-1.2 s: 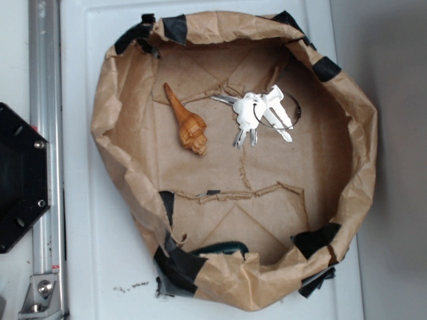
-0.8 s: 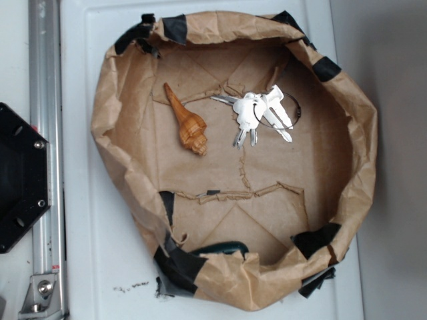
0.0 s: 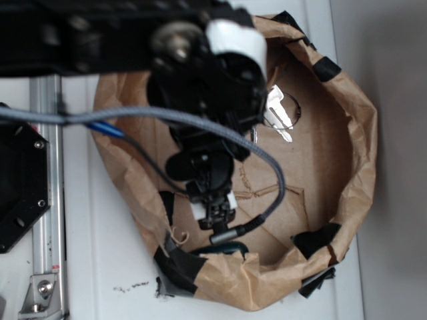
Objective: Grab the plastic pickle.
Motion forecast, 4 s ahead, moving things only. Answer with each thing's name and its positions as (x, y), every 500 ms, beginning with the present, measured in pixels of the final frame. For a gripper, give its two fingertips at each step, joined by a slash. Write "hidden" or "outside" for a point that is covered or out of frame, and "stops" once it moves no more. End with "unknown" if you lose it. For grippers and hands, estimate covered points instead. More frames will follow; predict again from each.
dark green plastic pickle: (218, 254) (218, 254) (218, 254) (218, 254) hidden hidden hidden hidden (167, 105)
black robot gripper: (215, 221)/(202, 160) (209, 241)/(200, 188) (204, 260)/(199, 217) (208, 271)/(204, 232) (216, 276)/(211, 240) (218, 265)/(212, 236) (215, 230)/(206, 195) (204, 172)/(194, 132) (195, 129)/(185, 88)

